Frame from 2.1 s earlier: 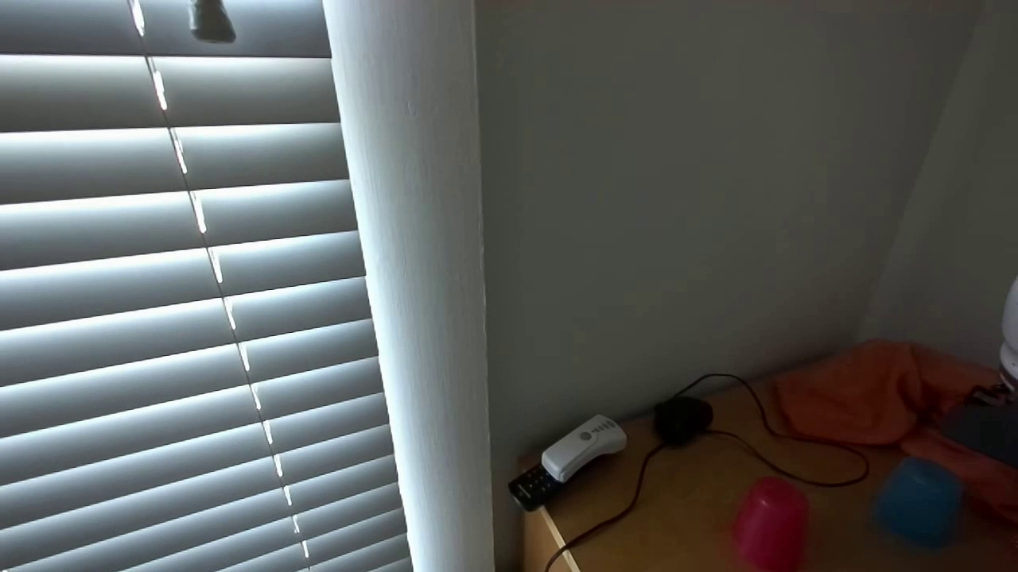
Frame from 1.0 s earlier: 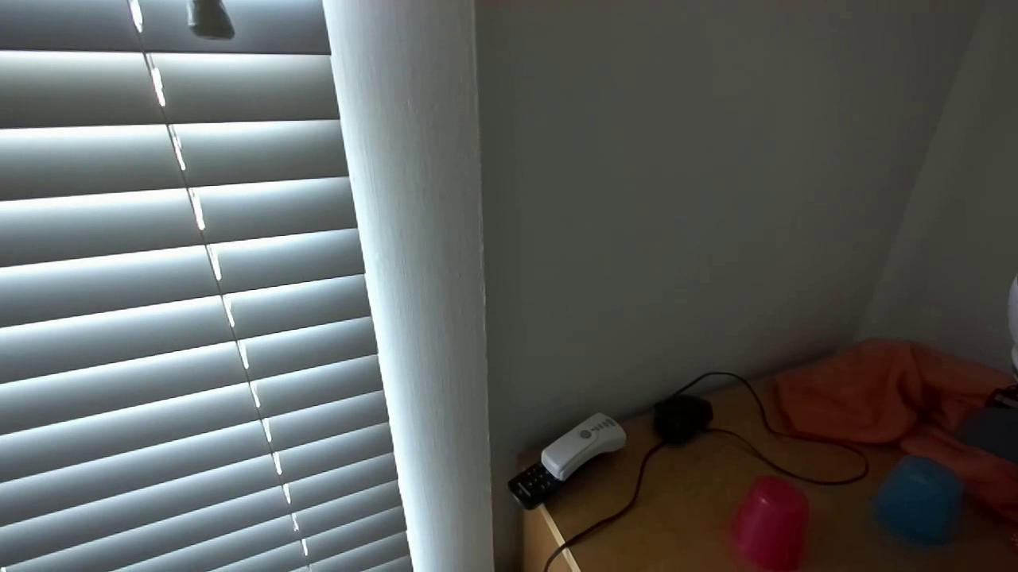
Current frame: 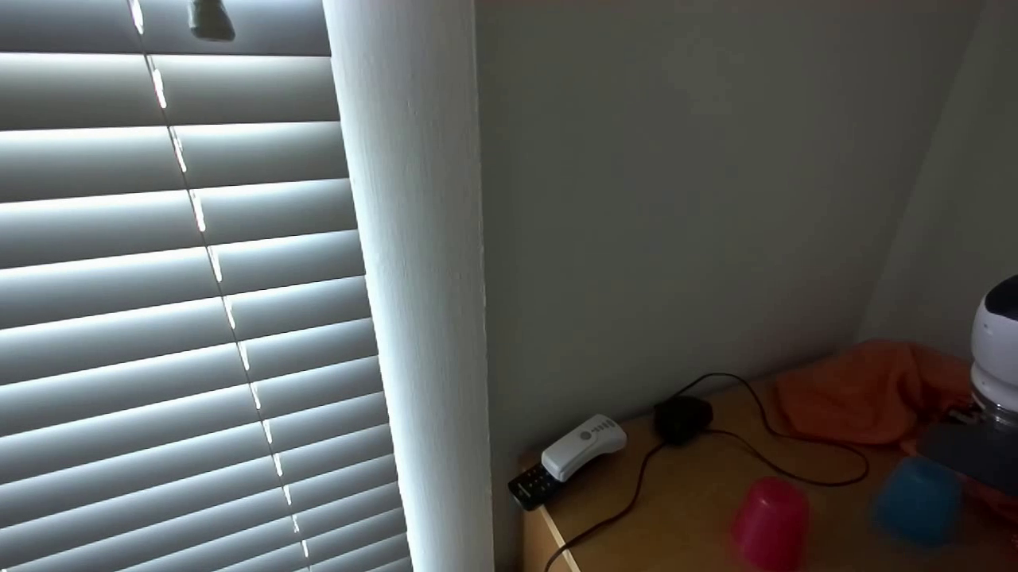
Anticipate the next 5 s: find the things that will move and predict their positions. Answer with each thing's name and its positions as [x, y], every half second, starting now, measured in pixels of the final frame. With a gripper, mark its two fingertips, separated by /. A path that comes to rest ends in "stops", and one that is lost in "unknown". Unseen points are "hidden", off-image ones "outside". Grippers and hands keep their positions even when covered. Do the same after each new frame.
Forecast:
gripper: [938, 470]/[1002, 505] [909, 452]/[975, 489] [904, 448]/[969, 487] [922, 439]/[983, 481] [948, 423]/[1004, 467] outside outside outside outside outside outside

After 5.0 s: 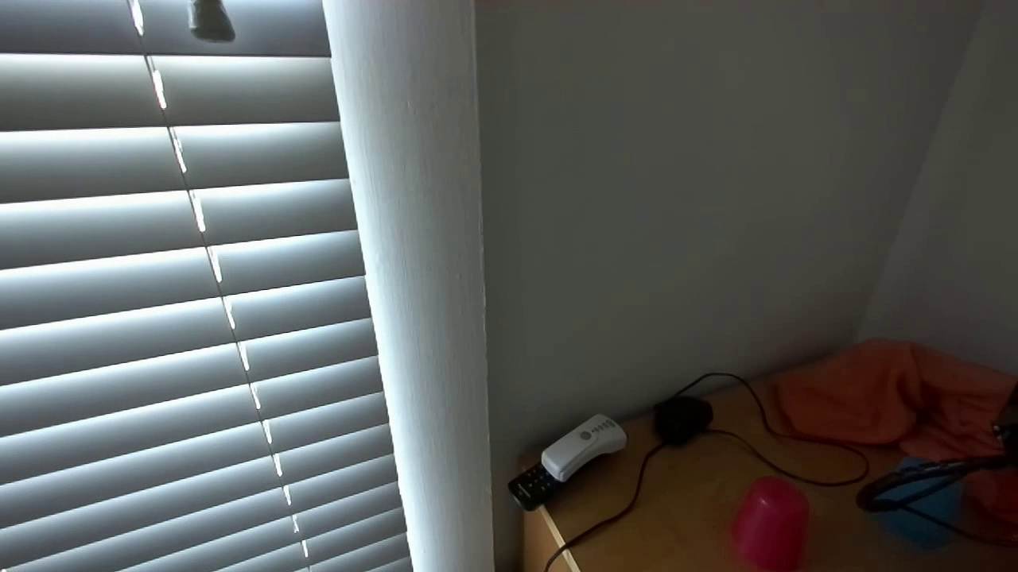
blue plastic cup: [918, 500] [918, 500] [918, 500] [918, 500] [918, 500] [918, 500] [918, 500] [918, 500] [918, 500] [905, 496] [899, 486]
gripper: outside outside outside outside outside outside outside [959, 480]/[1005, 534] [935, 476]/[981, 530] [916, 478]/[960, 528] [919, 474]/[948, 513]

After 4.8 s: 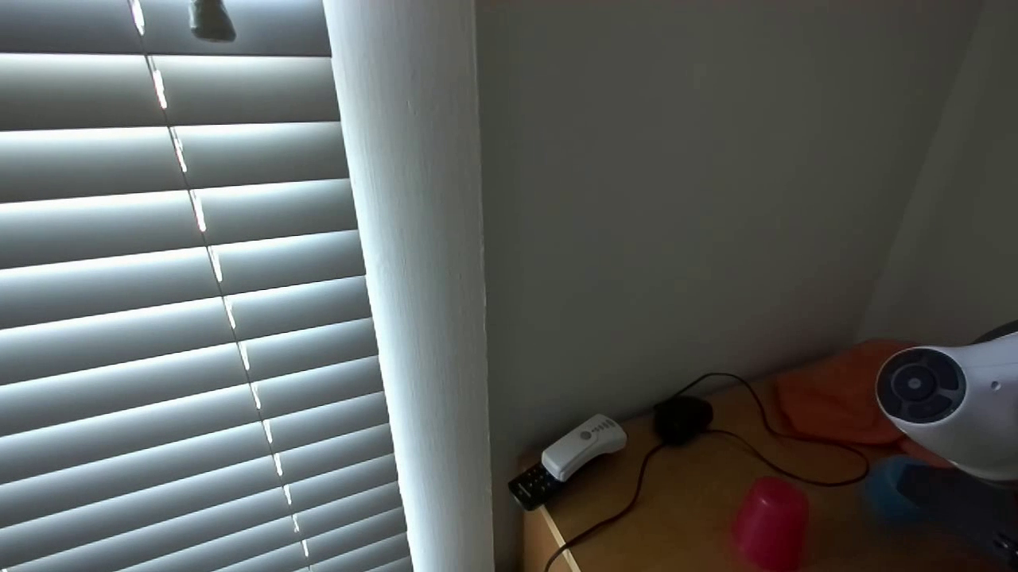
blue plastic cup: [902, 493] [894, 475] [878, 456] [878, 454] hidden hidden [878, 454] [877, 454] [875, 454] hidden hidden
gripper: [916, 480]/[951, 524] [922, 464]/[942, 496] [907, 448]/[927, 475] [904, 450]/[923, 480] [893, 451]/[919, 480] [883, 451]/[916, 479] [872, 452]/[914, 478] [863, 454]/[912, 476] [854, 454]/[907, 474] [842, 451]/[898, 470] [838, 450]/[894, 467]

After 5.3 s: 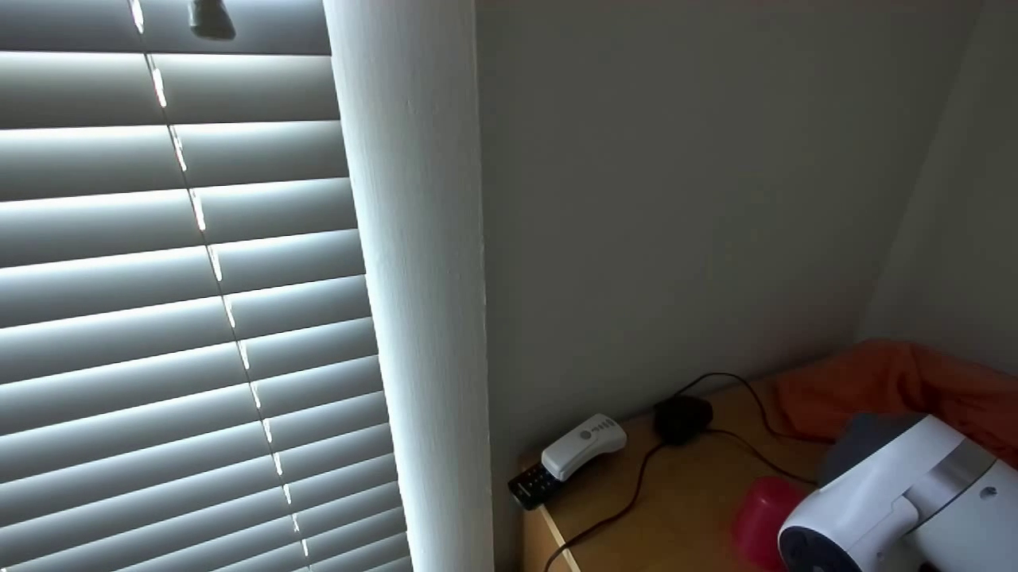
blue plastic cup: [861, 450] [858, 446] [851, 443] [846, 440] stops
gripper: [835, 450]/[892, 466] [832, 446]/[889, 462] [827, 440]/[884, 454] [822, 437]/[882, 450] [821, 441]/[886, 455] [822, 450]/[894, 465] [848, 445]/[919, 468] [879, 437]/[949, 469] [903, 414]/[975, 446] [933, 414]/[1005, 446] [948, 399]/[1016, 429]

